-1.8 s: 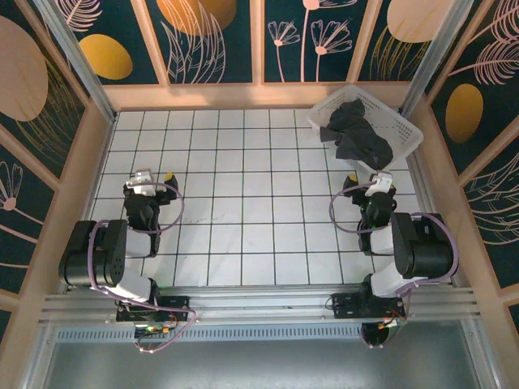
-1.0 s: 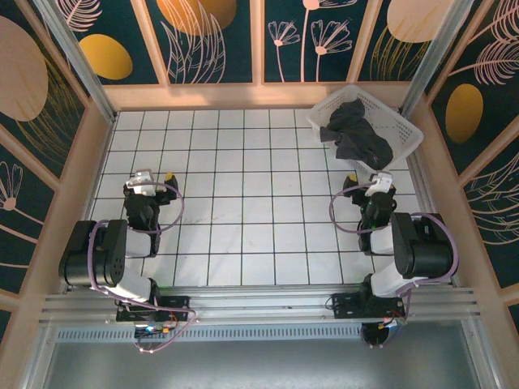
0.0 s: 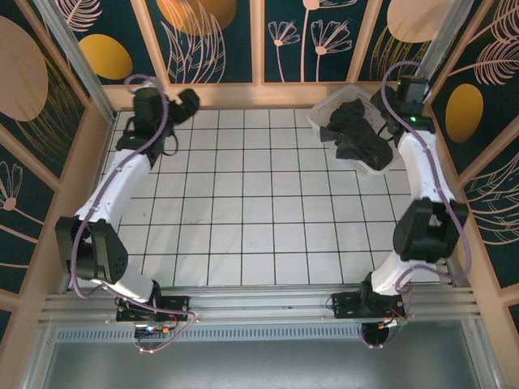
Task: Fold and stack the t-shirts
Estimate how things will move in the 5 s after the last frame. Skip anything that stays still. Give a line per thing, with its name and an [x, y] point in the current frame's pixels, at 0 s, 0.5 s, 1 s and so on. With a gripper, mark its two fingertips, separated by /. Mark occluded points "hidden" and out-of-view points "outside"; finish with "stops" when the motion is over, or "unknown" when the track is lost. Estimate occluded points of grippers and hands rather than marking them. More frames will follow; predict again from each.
dark gray t-shirt: [357, 136] [357, 136] [361, 130] [366, 103] [290, 121] [254, 155] [248, 163] [247, 163] [241, 167] [229, 176] [229, 176]
robot's left gripper: [169, 110]/[190, 95] [230, 133]/[249, 128] [234, 128]/[247, 125] [225, 127]/[237, 124] [189, 127]/[205, 119] [164, 153]/[183, 143] [206, 192]/[224, 184] [236, 192]/[251, 185] [214, 188]/[214, 188] [192, 201]/[192, 201] [191, 199]/[191, 199]
robot's right gripper: [383, 96]/[398, 113] [360, 131]/[371, 144] [365, 134]/[365, 134] [389, 41]/[389, 42] [272, 53]/[272, 53] [206, 140]/[220, 143] [292, 162]/[306, 167] [314, 175]/[328, 182] [319, 175]/[333, 181] [290, 189]/[305, 193] [303, 201]/[319, 208]

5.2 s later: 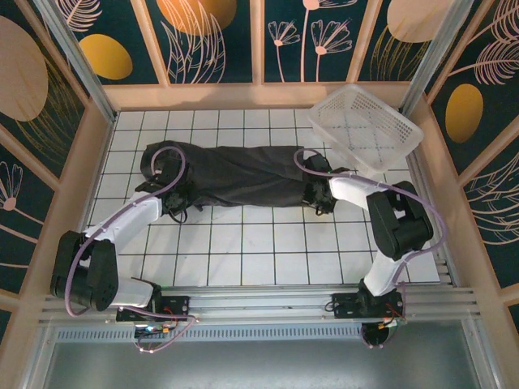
dark gray t-shirt: [229, 176] [217, 158] [225, 134] [234, 139] [217, 158] [217, 165] [221, 165] [241, 168] [245, 169] [245, 169] [239, 168]
robot's left gripper: [191, 197]/[191, 197] [180, 143]/[180, 143] [138, 105]/[138, 105] [136, 55]/[136, 55] [151, 103]/[173, 89] [159, 183]/[176, 170] [160, 186]/[176, 174] [155, 184]/[171, 172] [174, 190]/[188, 183] [183, 184]/[195, 180] [181, 170]/[181, 170]
robot's right gripper: [308, 203]/[319, 207] [304, 141]/[304, 141] [334, 100]/[334, 100] [342, 70]/[342, 70] [296, 99]/[306, 104] [283, 205]/[295, 205] [277, 213]/[289, 213] [324, 201]/[325, 201] [334, 198]/[334, 198] stops

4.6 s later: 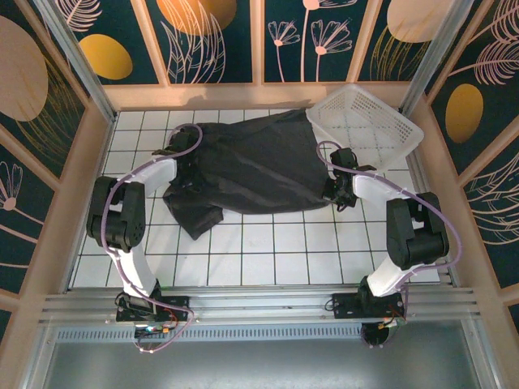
dark gray t-shirt: [245, 169] [238, 167] [230, 166] [229, 165] [229, 165] [229, 165] [223, 154] [211, 124] [210, 134] [204, 119] [199, 110]
robot's left gripper: [183, 183]/[195, 180] [176, 167]/[176, 167] [134, 137]/[134, 137] [130, 171]/[148, 162] [136, 192]/[152, 184] [155, 186]/[159, 183] [147, 160]/[147, 160] [95, 88]/[95, 88] [60, 60]/[60, 60] [96, 58]/[96, 58] [68, 90]/[68, 90]
robot's right gripper: [333, 199]/[334, 199] [333, 199]/[334, 199] [331, 194]/[331, 194] [326, 191]/[326, 191] [324, 191]/[325, 191] [324, 192]/[325, 192] [322, 174]/[322, 174] [333, 99]/[333, 100] [364, 56]/[365, 56] [321, 48]/[321, 48] [341, 79]/[341, 79]

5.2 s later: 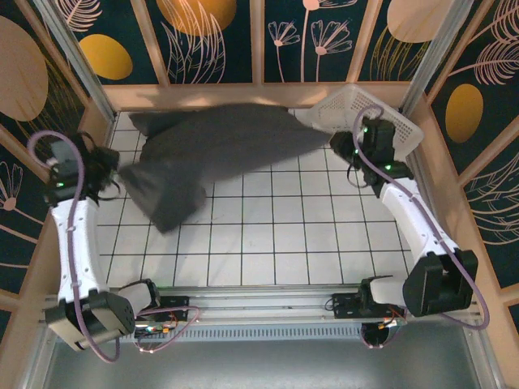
dark gray t-shirt: [211, 152] [217, 171] stops
robot's left gripper: [108, 167]/[111, 155] [134, 219]/[142, 205] [141, 211]/[145, 203] [135, 206]/[139, 196] [141, 206]/[143, 202] [137, 200]/[137, 200] [134, 201]/[134, 201] [129, 199]/[129, 199] [124, 195]/[124, 195] [120, 202]/[131, 188] [195, 245]/[207, 238]
robot's right gripper: [334, 138]/[339, 142] [319, 175]/[329, 180] [313, 175]/[318, 177] [315, 172]/[322, 174] [317, 176]/[324, 178] [329, 178]/[336, 179] [322, 171]/[326, 172] [326, 179]/[327, 179] [329, 179]/[330, 179] [325, 178]/[332, 179] [327, 177]/[337, 179]

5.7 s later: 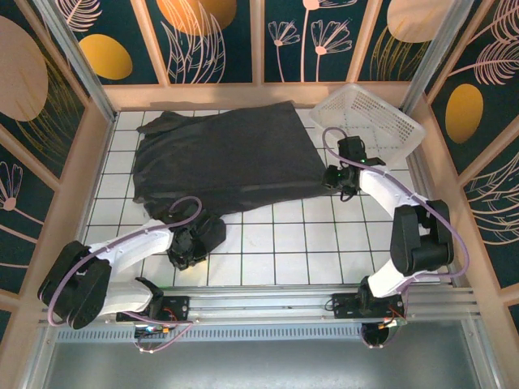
dark gray t-shirt: [218, 168] [219, 171] [220, 174] [222, 179] [225, 183] [228, 169] [228, 166] [228, 165] [228, 165] [228, 165] [227, 177]
robot's left gripper: [191, 264]/[198, 261] [181, 249]/[181, 249] [171, 245]/[171, 245] [155, 253]/[155, 253] [160, 222]/[160, 222] [153, 176]/[153, 176] [152, 163]/[152, 163] [154, 157]/[154, 157] [148, 160]/[166, 151] [151, 198]/[156, 192] [145, 208]/[149, 201]
robot's right gripper: [328, 182]/[338, 186] [334, 188]/[343, 193] [333, 192]/[334, 192] [329, 220]/[329, 221] [328, 214]/[329, 215] [323, 176]/[323, 176] [320, 172]/[320, 172] [319, 169]/[319, 169] [316, 166]/[325, 171] [311, 184]/[312, 185] [315, 193]/[317, 194]

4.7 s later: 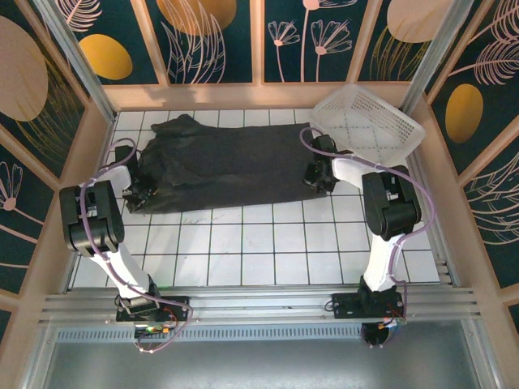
dark gray t-shirt: [228, 165] [226, 186] [227, 188] [227, 191] [227, 194] [227, 194] [227, 194] [224, 196] [218, 202] [212, 207] [212, 207]
robot's left gripper: [148, 200]/[152, 194] [139, 220]/[143, 212] [134, 205]/[141, 188] [170, 224]/[175, 207] [174, 209]/[174, 208] [197, 178]/[197, 178] [192, 184]/[207, 176] [158, 213]/[163, 208] [140, 231]/[143, 226] [125, 173]/[131, 162] [142, 147]/[148, 139]
robot's right gripper: [312, 184]/[315, 185] [316, 209]/[319, 211] [302, 199]/[314, 203] [281, 181]/[292, 185] [276, 180]/[288, 185] [277, 180]/[288, 184] [279, 182]/[290, 187] [308, 203]/[314, 206] [310, 222]/[317, 225] [298, 179]/[309, 183] [294, 152]/[304, 156]

